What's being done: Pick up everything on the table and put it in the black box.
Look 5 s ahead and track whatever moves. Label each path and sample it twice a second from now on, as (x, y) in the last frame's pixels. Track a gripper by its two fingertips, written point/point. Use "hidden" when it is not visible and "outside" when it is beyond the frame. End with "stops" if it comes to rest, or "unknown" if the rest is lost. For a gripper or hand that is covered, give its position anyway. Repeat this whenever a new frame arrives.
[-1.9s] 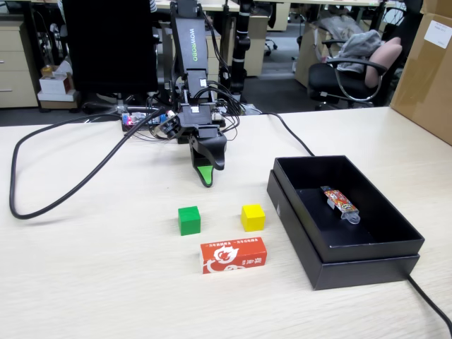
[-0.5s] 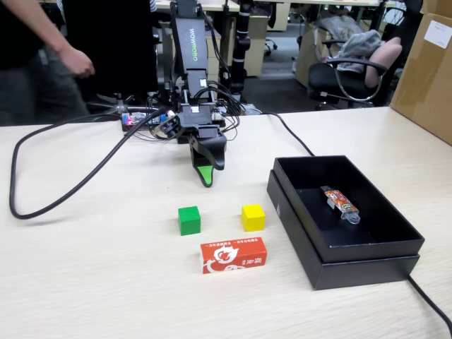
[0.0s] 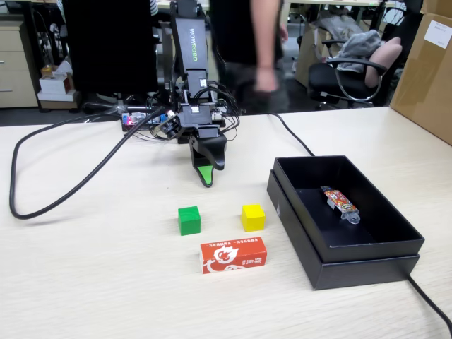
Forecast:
yellow cube: (253, 218) (253, 218) (253, 218) (253, 218) (253, 218) (253, 218) (253, 218) (252, 216) (258, 190) (307, 163) (310, 189)
robot gripper: (208, 186)/(220, 169) (208, 186)/(220, 169) (222, 179)/(234, 169) (236, 172)/(249, 170) (249, 165)/(263, 170) (246, 202)/(259, 223) (250, 215)/(261, 233) (251, 215)/(258, 229) (258, 190)/(266, 201) (302, 162)/(320, 170) (305, 186)/(322, 196)

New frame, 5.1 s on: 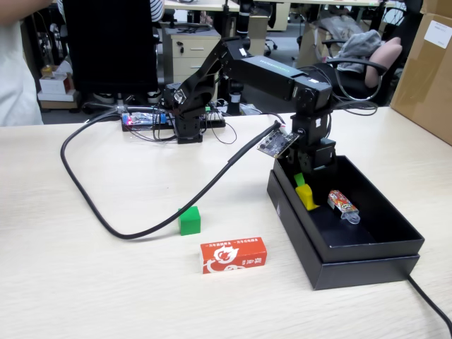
green cube: (189, 220) (189, 220) (189, 220) (189, 220) (189, 220) (189, 220) (214, 200) (270, 171) (312, 177) (338, 203) (364, 229)
robot gripper: (303, 193)/(319, 203) (309, 167)/(340, 170) (204, 177)/(210, 191) (180, 198)/(179, 215) (183, 207)/(182, 223) (186, 216)/(185, 231) (210, 202)/(215, 214) (261, 176)/(276, 184) (290, 167)/(311, 172) (298, 169)/(321, 171) (306, 170)/(331, 170)

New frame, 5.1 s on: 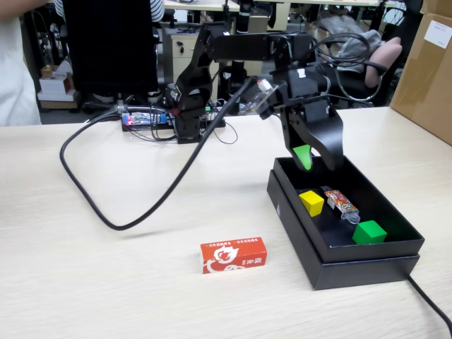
red and white carton: (233, 255) (233, 255) (233, 255) (233, 255) (232, 251) (245, 215) (286, 177) (327, 162) (328, 192) (342, 219) (342, 219)
robot gripper: (307, 170)/(333, 169) (247, 187)/(268, 189) (218, 229)/(234, 246) (220, 242)/(235, 261) (221, 244)/(230, 264) (232, 210)/(242, 228) (270, 174)/(286, 187) (314, 162)/(332, 170) (313, 179)/(334, 187) (301, 176)/(331, 179) (254, 175)/(278, 177)

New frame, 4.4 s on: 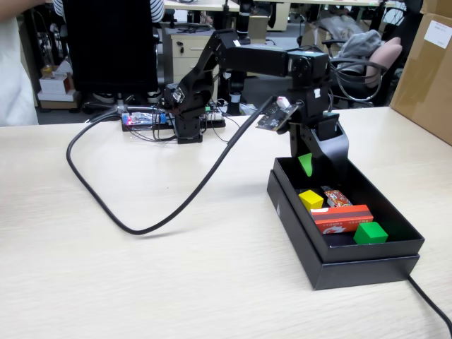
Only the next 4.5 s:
robot gripper: (310, 177)/(341, 179) (263, 176)/(288, 178) (216, 174)/(235, 176) (214, 178)/(231, 173) (213, 183)/(227, 170) (211, 186)/(224, 168) (210, 185)/(222, 165) stops

